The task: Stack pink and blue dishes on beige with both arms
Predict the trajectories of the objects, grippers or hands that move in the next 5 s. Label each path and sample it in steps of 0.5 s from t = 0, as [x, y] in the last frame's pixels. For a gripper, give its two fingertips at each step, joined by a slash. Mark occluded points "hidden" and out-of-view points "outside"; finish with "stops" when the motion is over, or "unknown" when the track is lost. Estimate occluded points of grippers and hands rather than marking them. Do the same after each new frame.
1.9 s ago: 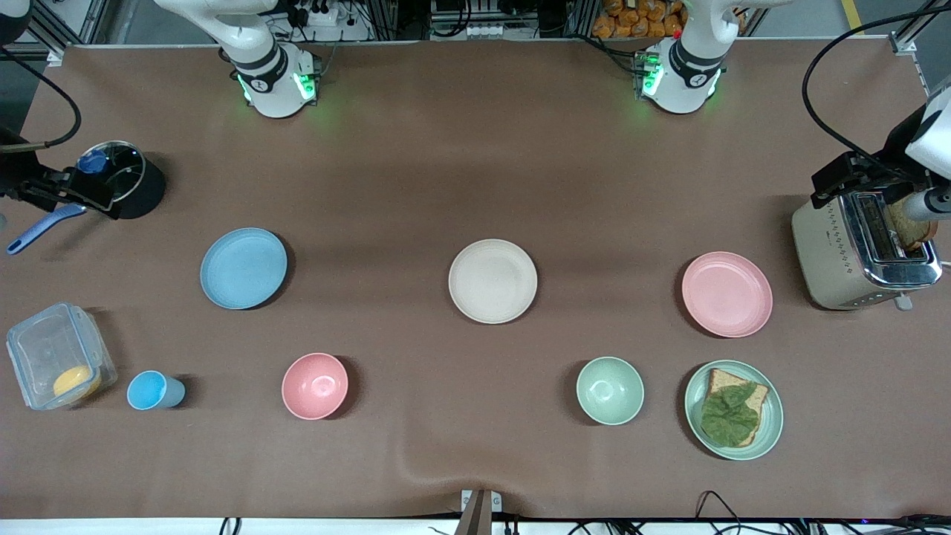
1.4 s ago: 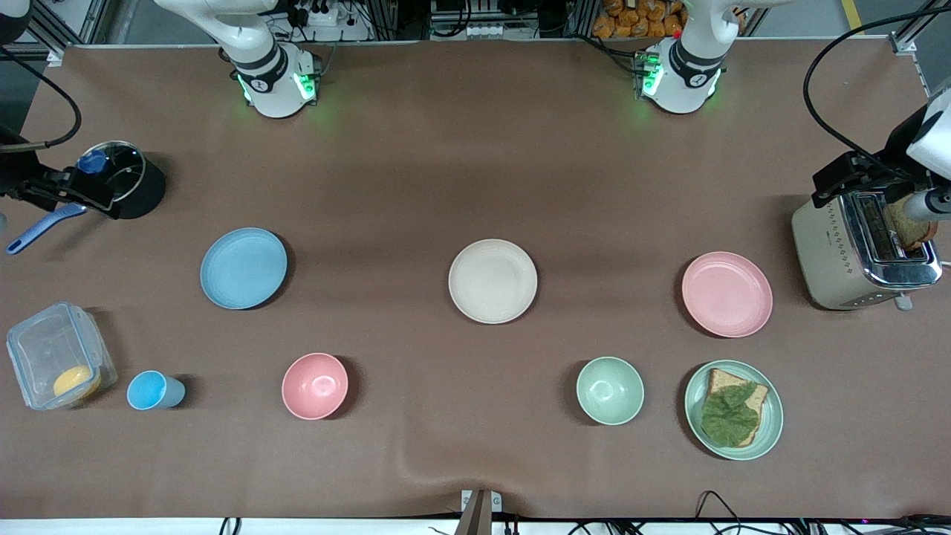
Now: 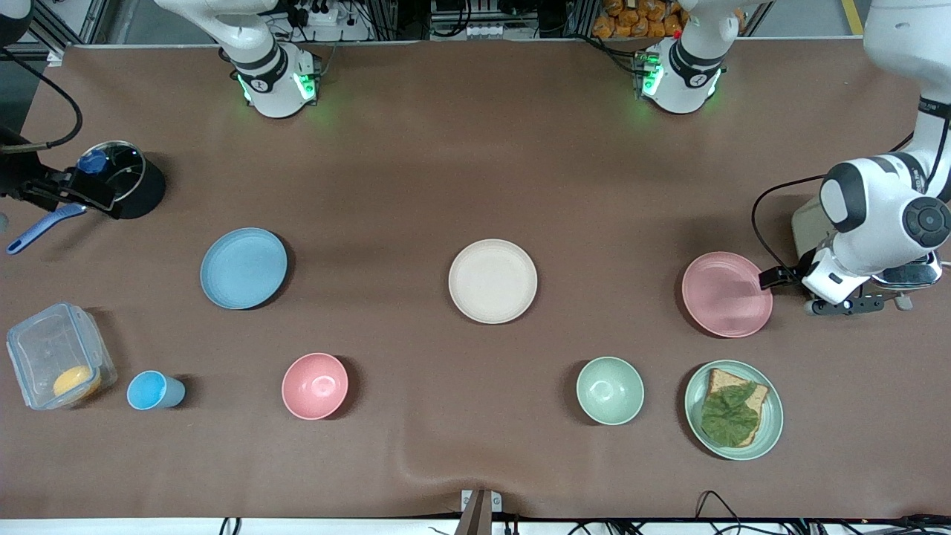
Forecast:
pink plate: [727, 294] [727, 294] [726, 294] [724, 295] [709, 301] [646, 300] [540, 274] [512, 271] [501, 274] [496, 275] [494, 277]
robot's left gripper: [764, 288]/[805, 285] [753, 289]/[790, 286] [755, 289]/[779, 288] [763, 292]/[769, 291] [751, 300]/[755, 299] [688, 298]/[690, 298] [570, 268]/[572, 268] [550, 275]/[552, 275] [537, 271]/[539, 271] stops
robot's right gripper: [59, 206]/[117, 213] [59, 206]/[118, 213] [59, 206]/[118, 213] [61, 205]/[119, 212] [61, 207]/[119, 214] [67, 216]/[121, 225] [77, 236]/[126, 241] [103, 248]/[147, 249] [135, 256]/[174, 253] [165, 270]/[197, 263] [186, 275]/[216, 269]

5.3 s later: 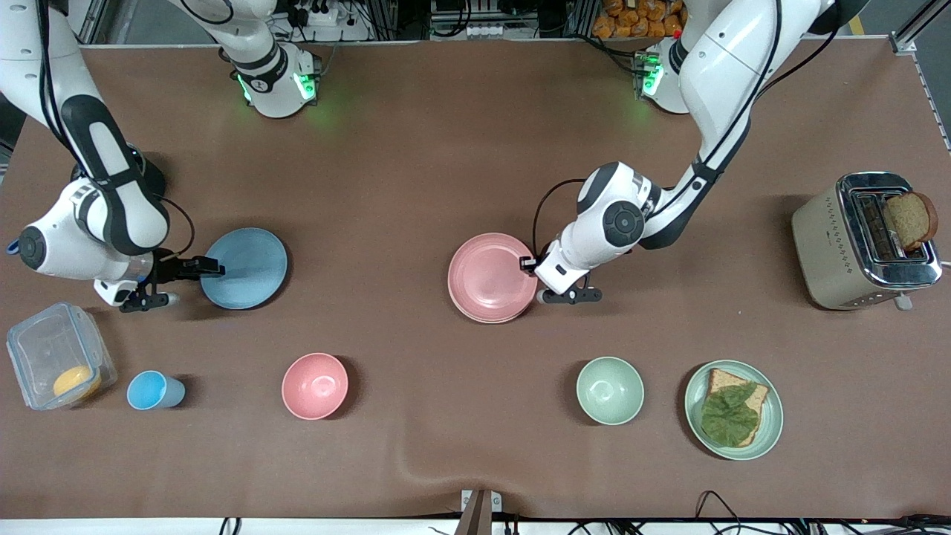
blue plate: [244, 267] [253, 270] [259, 272] [311, 277] [402, 266] [479, 272] [491, 275] stops
robot's left gripper: [529, 274]/[533, 274] [518, 279]/[550, 278] [629, 263]/[681, 256] [713, 255]/[771, 248] [757, 232]/[820, 224] [785, 213]/[850, 205] [813, 210]/[881, 204] [813, 209]/[882, 203] [812, 210]/[880, 203] [812, 209]/[880, 203] [801, 201]/[867, 196]
robot's right gripper: [196, 275]/[221, 270] [216, 276]/[219, 275] [217, 276]/[218, 276] [264, 277]/[265, 277] [357, 263]/[359, 263] [437, 265]/[439, 265] [449, 268]/[450, 269] [438, 275]/[462, 278] [392, 291]/[426, 299] [283, 291]/[320, 299] [197, 286]/[242, 293]

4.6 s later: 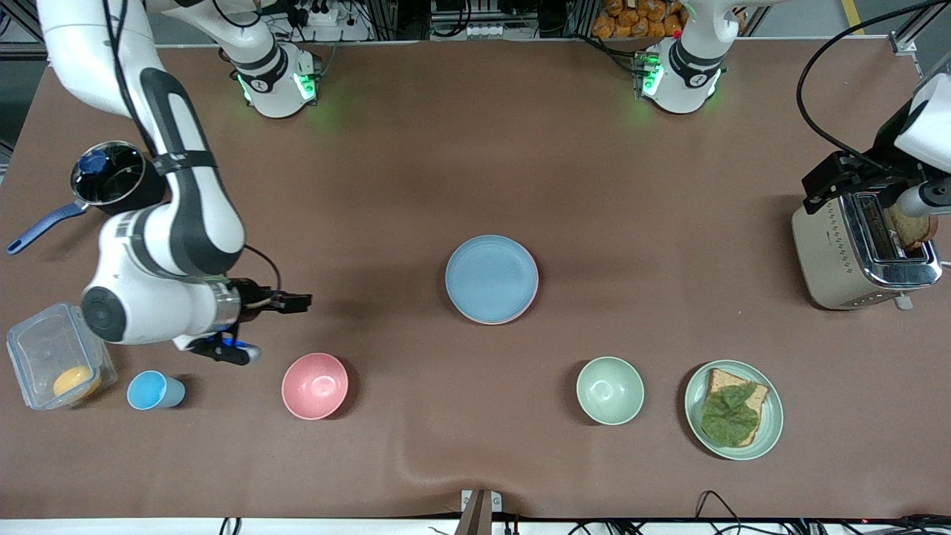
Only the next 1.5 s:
robot's left gripper: [811, 209]/[879, 202] [799, 200]/[865, 195] stops
robot's right gripper: [272, 291]/[310, 299] [184, 283]/[229, 290] [73, 215]/[127, 222] [36, 191]/[94, 198]

